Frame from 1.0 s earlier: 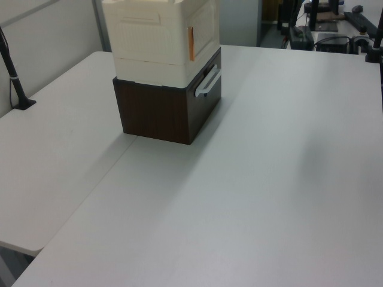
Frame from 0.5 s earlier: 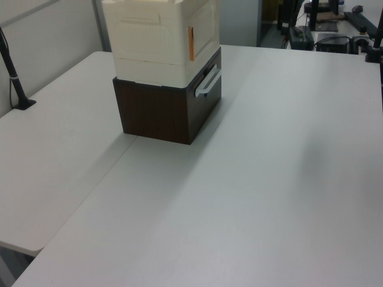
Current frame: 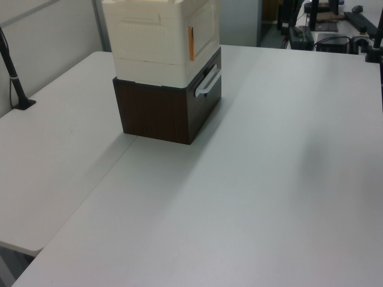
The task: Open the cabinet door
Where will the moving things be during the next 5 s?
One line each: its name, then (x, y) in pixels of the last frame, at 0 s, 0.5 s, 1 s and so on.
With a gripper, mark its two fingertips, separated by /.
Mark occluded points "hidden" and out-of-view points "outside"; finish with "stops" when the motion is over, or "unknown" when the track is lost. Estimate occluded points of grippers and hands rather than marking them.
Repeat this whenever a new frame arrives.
gripper: (292, 26)/(285, 35) (292, 27)/(285, 36) (279, 22)/(276, 33) (250, 22)/(248, 31) (222, 34)/(219, 42) (206, 42)/(202, 49) (201, 46)/(196, 51) (194, 43)/(189, 48) stops

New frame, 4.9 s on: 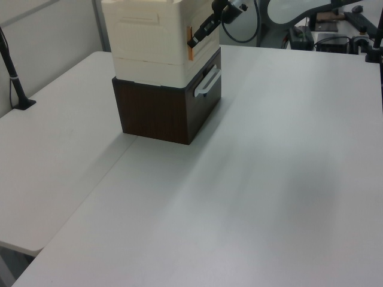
cream cabinet door with orange handle: (200, 30) (202, 30) (204, 30) (205, 30) (211, 30) (227, 28) (241, 24) (248, 21) (252, 20) stops
gripper: (192, 45)/(191, 46) (194, 45)/(192, 46) (197, 45)/(195, 46) (201, 45)/(200, 46) (216, 40)/(211, 47) (242, 34)/(239, 42) (270, 24)/(269, 35) (291, 17)/(289, 27) (305, 9)/(302, 19) (301, 16)/(294, 26) (293, 28)/(289, 38)

